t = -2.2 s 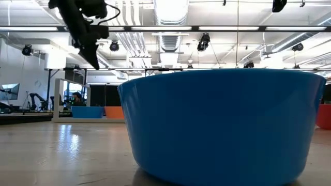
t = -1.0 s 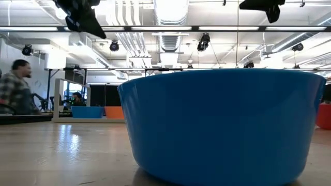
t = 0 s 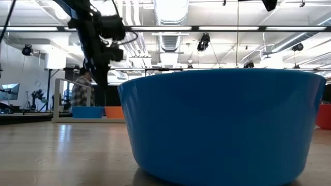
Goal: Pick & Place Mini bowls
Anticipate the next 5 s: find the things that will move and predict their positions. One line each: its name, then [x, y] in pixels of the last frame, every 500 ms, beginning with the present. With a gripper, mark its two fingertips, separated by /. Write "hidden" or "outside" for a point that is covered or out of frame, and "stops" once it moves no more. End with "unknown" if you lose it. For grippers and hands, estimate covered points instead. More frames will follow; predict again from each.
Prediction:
orange mini bowl: [121, 113] [121, 113] [121, 113] [126, 113] stops
robot's left gripper: [105, 90]/[105, 90] [106, 105]/[106, 105] [107, 108]/[107, 108] [115, 107]/[115, 107] [104, 103]/[104, 103] [78, 106]/[78, 106] [80, 107]/[80, 107] [90, 105]/[90, 105] [81, 105]/[81, 105] [89, 104]/[89, 104] [108, 97]/[108, 97]

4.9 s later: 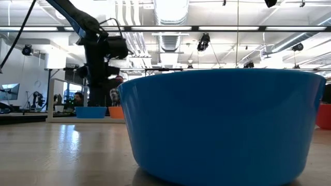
robot's left gripper: [102, 99]/[102, 99] [102, 96]/[102, 96] [100, 104]/[100, 104] [106, 104]/[106, 104] [106, 102]/[106, 102] [102, 105]/[102, 105] [108, 104]/[108, 104] [109, 79]/[109, 79] [104, 56]/[104, 56] [105, 38]/[105, 38] [106, 35]/[106, 35]
robot's right gripper: outside outside outside outside outside outside outside outside outside [228, 9]/[228, 9] [225, 32]/[227, 36]

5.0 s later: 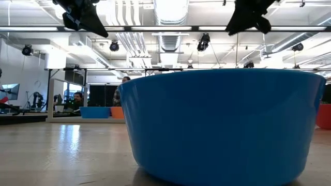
robot's left gripper: [106, 35]/[106, 35] [107, 34]/[107, 34] [107, 34]/[107, 34] [107, 34]/[107, 34] [107, 34]/[107, 34] [107, 34]/[107, 34] [107, 32]/[107, 32] [107, 26]/[107, 26] stops
robot's right gripper: [225, 32]/[227, 36] [219, 70]/[226, 74] [220, 98]/[227, 100] [221, 116]/[226, 116] [225, 116]/[226, 116] [220, 73]/[220, 73] [195, 40]/[195, 40] [161, 59]/[161, 59] [151, 99]/[151, 99] [153, 106]/[153, 106] [152, 106]/[151, 106]

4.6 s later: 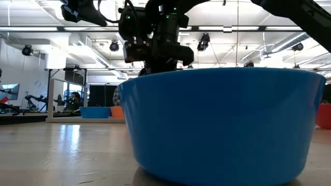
robot's left gripper: [105, 25]/[105, 25] [105, 25]/[105, 25] [102, 28]/[102, 28] [104, 29]/[104, 29] [111, 44]/[112, 41] [125, 67]/[127, 66] [129, 91]/[131, 91] [130, 103]/[134, 103] [128, 113]/[131, 113] [115, 98]/[115, 98] [99, 81]/[99, 81]
robot's right gripper: [152, 106]/[152, 106] [152, 106]/[150, 106] [157, 92]/[153, 93] [163, 44]/[162, 45] outside outside outside stops

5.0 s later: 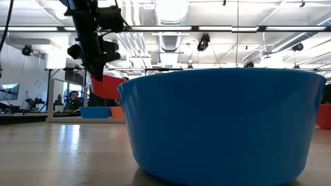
red mini bowl: [109, 87] [105, 101] [105, 107] [105, 109] [105, 111] stops
robot's left gripper: [99, 81]/[99, 81] [95, 94]/[95, 94] [95, 99]/[95, 99] [95, 98]/[96, 99] [94, 97]/[97, 99] [104, 72]/[104, 72] [109, 34]/[109, 34] [112, 26]/[112, 26] stops
robot's right gripper: outside outside outside outside outside outside [204, 26]/[204, 28] [206, 54]/[207, 55] [199, 81]/[204, 83] [197, 106]/[203, 107] [198, 114]/[202, 115]

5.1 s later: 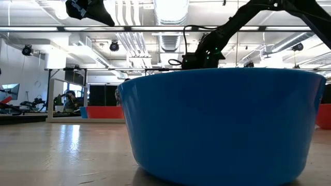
orange mini bowl: hidden hidden [175, 50] [161, 51] hidden [140, 116] stops
robot's left gripper: [113, 24]/[113, 24] [113, 24]/[113, 24] [113, 24]/[113, 24] [115, 21]/[116, 21] [115, 21]/[115, 21] [114, 20]/[114, 20] [114, 20]/[114, 20] [112, 23]/[112, 23] [118, 37]/[118, 37] [128, 48]/[128, 48] [129, 67]/[129, 64]
robot's right gripper: [199, 114]/[201, 114] [197, 87]/[197, 87] [182, 47]/[182, 47] [159, 70]/[159, 70] [151, 106]/[151, 106] [152, 108]/[152, 108] [149, 106]/[152, 107] [159, 57]/[161, 62] [172, 3]/[172, 8] outside outside

